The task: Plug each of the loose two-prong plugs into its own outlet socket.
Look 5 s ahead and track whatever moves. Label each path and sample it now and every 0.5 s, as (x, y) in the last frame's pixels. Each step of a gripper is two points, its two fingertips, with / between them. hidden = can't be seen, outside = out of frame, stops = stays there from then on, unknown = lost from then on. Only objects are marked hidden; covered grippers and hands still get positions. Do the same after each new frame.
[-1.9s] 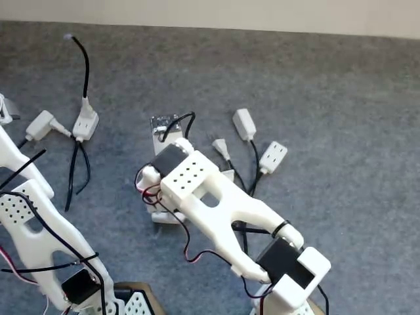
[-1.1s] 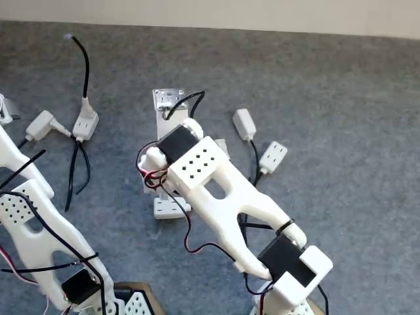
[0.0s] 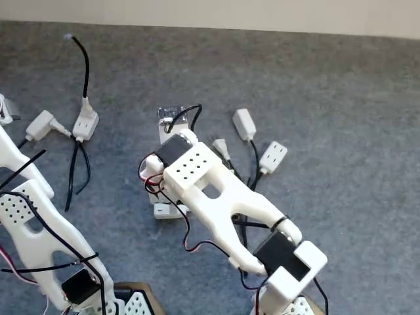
white two-prong plug with black cord: (175, 205) (175, 205) (175, 202) (179, 201) (176, 206) (177, 206) (178, 206) (183, 205) stops
left gripper: (19, 117)/(13, 108) (19, 119)/(13, 110) (19, 119)/(13, 110) (19, 119)/(13, 110) (19, 119)/(13, 110) (19, 120)/(13, 111) (20, 123)/(14, 114) (27, 127)/(20, 117) (71, 157)/(58, 144) (115, 187)/(97, 172) (155, 214)/(135, 195)
right gripper: (169, 203)/(182, 202) (169, 202)/(181, 201) (169, 199)/(181, 198) (172, 198)/(185, 197) (169, 204)/(182, 202) (170, 204)/(184, 203) (170, 202)/(189, 197) (177, 196)/(207, 178) (202, 197)/(230, 183) (228, 199)/(254, 188) (248, 203)/(272, 194)

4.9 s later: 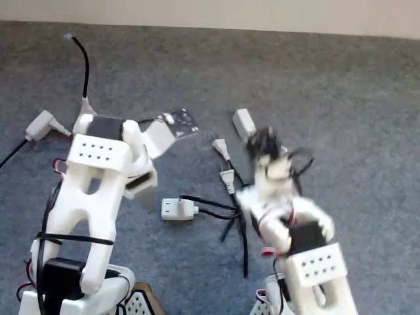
white outlet socket with black cord: (180, 209) (180, 209) (143, 195) (97, 177) (51, 159) hidden (51, 159) (51, 159) (51, 159) (51, 159) hidden
white two-prong plug with black cord: (183, 205) (183, 205) (144, 189) (96, 168) (48, 147) hidden (48, 151) (48, 151) (48, 151) (48, 151) hidden
left gripper: (151, 211)/(128, 194) (172, 225)/(162, 202) (141, 213)/(133, 189) (97, 193)/(87, 172) (53, 173)/(41, 154) (76, 162)/(52, 146) (168, 152)/(151, 137) (198, 131)/(185, 117) (196, 120)/(184, 109) (119, 125)/(105, 115) (34, 132)/(22, 124)
right gripper: (248, 200)/(272, 192) (248, 214)/(269, 206) (248, 217)/(268, 209) (248, 217)/(268, 209) (248, 217)/(268, 210) (255, 211)/(275, 206) (280, 205)/(298, 204) (287, 203)/(305, 203) (288, 198)/(306, 199) (279, 171)/(299, 176) (262, 150)/(285, 160)

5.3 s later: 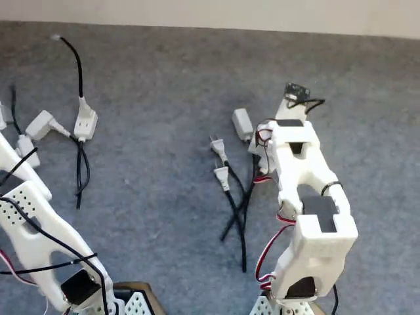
white outlet socket with black cord: (272, 159) (267, 152) (241, 172) (210, 198) (178, 224) (172, 230) stops
white two-prong plug with black cord: (223, 179) (223, 179) (223, 179) (223, 179) (223, 179) (218, 180) (212, 181) (206, 183) hidden hidden hidden
left gripper: (13, 122)/(7, 114) (13, 124)/(7, 116) (15, 127)/(8, 119) (18, 131)/(10, 122) (20, 134)/(13, 124) stops
right gripper: (259, 155)/(282, 164) (258, 149)/(278, 154) (233, 172)/(252, 171) (204, 203)/(220, 194) (174, 233)/(188, 217) (179, 224)/(194, 208) (193, 205)/(209, 190) (207, 186)/(224, 173) (203, 196)/(220, 182) (201, 199)/(216, 187) (205, 198)/(218, 189)

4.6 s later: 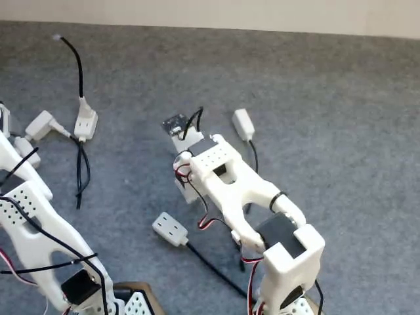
white outlet socket with black cord: (26, 150) (27, 150) (29, 150) (34, 148) hidden hidden hidden (57, 144) stops
white two-prong plug with black cord: hidden hidden (20, 148) hidden hidden hidden hidden (75, 142) stops
white two-prong plug with black cord: hidden hidden hidden (179, 199) (177, 203) (174, 206) (174, 208) (175, 208) (176, 204) (178, 198) (188, 202)
left gripper: (21, 135)/(13, 125) (21, 135)/(14, 125) (18, 128)/(12, 118) (51, 133)/(43, 124) (76, 143)/(69, 134) (102, 154)/(95, 144) (134, 166)/(128, 158) (162, 183)/(157, 176) (175, 195)/(170, 189) (173, 196)/(168, 190) (155, 186)/(150, 180)
right gripper: (201, 199)/(215, 187) (206, 198)/(218, 189) (203, 199)/(213, 191) (179, 209)/(187, 199) (178, 212)/(186, 202) (176, 215)/(184, 205) (176, 217)/(184, 207) (177, 218)/(184, 208) (177, 214)/(185, 204) (176, 208)/(185, 199) (185, 209)/(193, 200)

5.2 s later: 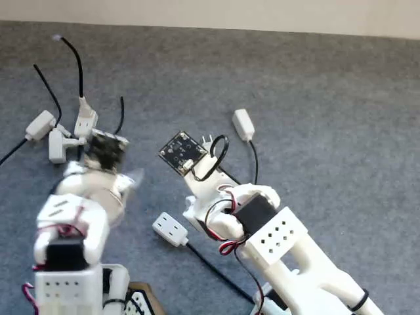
white outlet socket with black cord: (173, 231) (173, 231) (171, 231) (171, 231) (170, 231) (173, 229) (176, 225) (179, 222) (182, 221) stops
left gripper: (142, 177)/(138, 170) (60, 121)/(54, 114) (29, 120)/(22, 111) (21, 119)/(15, 110) (20, 119)/(15, 110) (20, 119)/(14, 110) (20, 120)/(14, 111) (19, 121)/(13, 111) (24, 129)/(18, 119) (31, 136)/(25, 125) (39, 140)/(32, 128)
right gripper: (191, 211)/(199, 201) (180, 223)/(191, 217) (174, 225)/(186, 223) (171, 229)/(183, 227) (170, 232)/(182, 230) (174, 229)/(186, 227) (180, 223)/(192, 222) (186, 218)/(198, 216) (203, 211)/(213, 206) (212, 219)/(221, 211) (215, 235)/(224, 227)

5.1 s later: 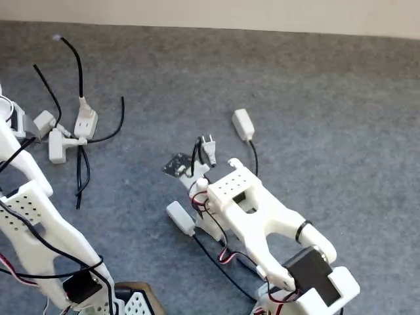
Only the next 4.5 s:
white outlet socket with black cord: (182, 220) (182, 220) (182, 220) (182, 220) (182, 220) (179, 222) (172, 226) (164, 230) stops
left gripper: (39, 140)/(33, 128) (39, 140)/(33, 128) (39, 140)/(33, 128) (44, 138)/(37, 126) (47, 136)/(41, 125) (46, 136)/(40, 125) (44, 137)/(38, 126) (41, 138)/(35, 127) (73, 129)/(65, 121) (125, 171)/(119, 164)
right gripper: (215, 237)/(224, 228) (213, 243)/(222, 234) (212, 249)/(220, 240) (209, 229)/(218, 220) (205, 222)/(214, 213) (196, 237)/(205, 227) (185, 237)/(193, 228) (175, 238)/(182, 228) (183, 218)/(191, 209) (188, 221)/(196, 211)

